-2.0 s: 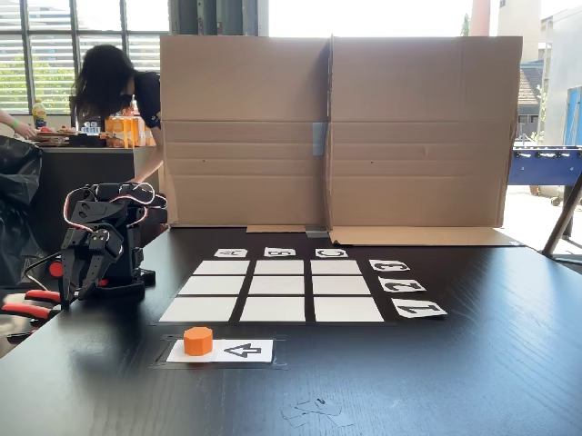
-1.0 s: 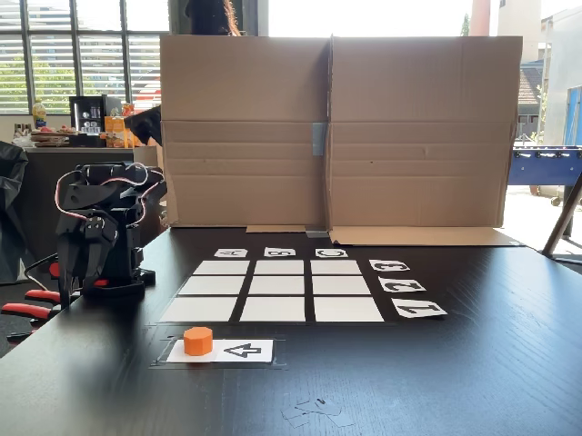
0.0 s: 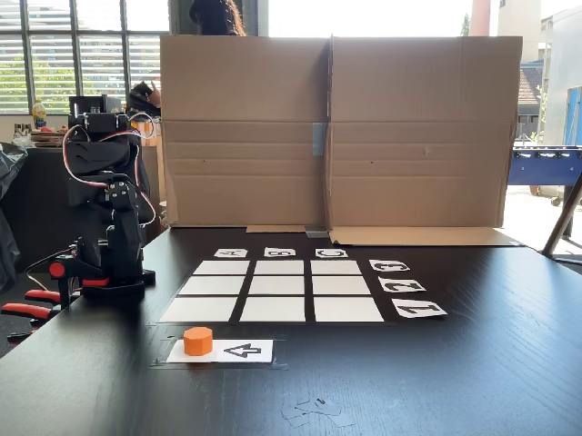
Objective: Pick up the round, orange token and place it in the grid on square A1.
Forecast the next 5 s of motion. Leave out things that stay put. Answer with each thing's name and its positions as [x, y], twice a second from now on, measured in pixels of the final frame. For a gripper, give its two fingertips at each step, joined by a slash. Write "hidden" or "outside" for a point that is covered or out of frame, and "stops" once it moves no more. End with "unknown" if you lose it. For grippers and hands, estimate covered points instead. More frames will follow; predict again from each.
orange token: [198, 341] [198, 341] [198, 341] [198, 341] [198, 341] [198, 341] [198, 341] [197, 341] [197, 340] [180, 281] [166, 245]
black robot gripper: [118, 268]/[134, 264] [127, 293]/[177, 283] [146, 315]/[204, 302] [167, 328]/[224, 313] [176, 335]/[231, 318] [177, 344]/[233, 326] [178, 348]/[231, 332] [180, 350]/[217, 342] [181, 349]/[215, 342] [163, 289]/[198, 282] [151, 253]/[185, 247]

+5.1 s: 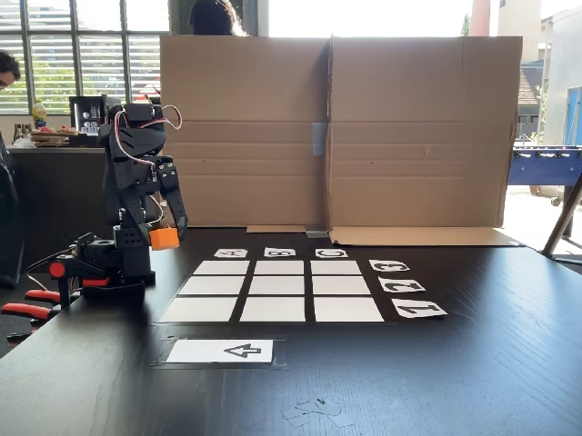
orange token: [164, 238] [173, 265] [182, 283] [190, 295] [194, 296] [195, 299] stops
black robot gripper: [149, 245]/[182, 240] [160, 271]/[188, 265] [169, 290]/[196, 283] [179, 303]/[205, 294] [183, 304]/[207, 294] [184, 305]/[212, 295] [187, 304]/[223, 290] [191, 286]/[235, 268] [157, 246]/[205, 230] [105, 222]/[149, 211] [74, 264]/[98, 263]

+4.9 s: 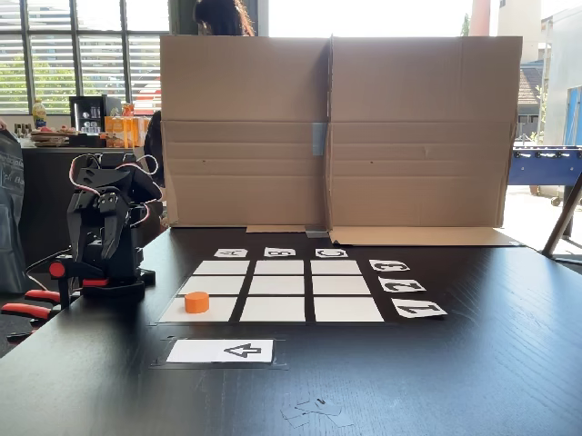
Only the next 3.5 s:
black robot gripper: [75, 261]/[103, 260] [70, 277]/[76, 275] [70, 291]/[76, 289] [70, 297]/[76, 294] stops

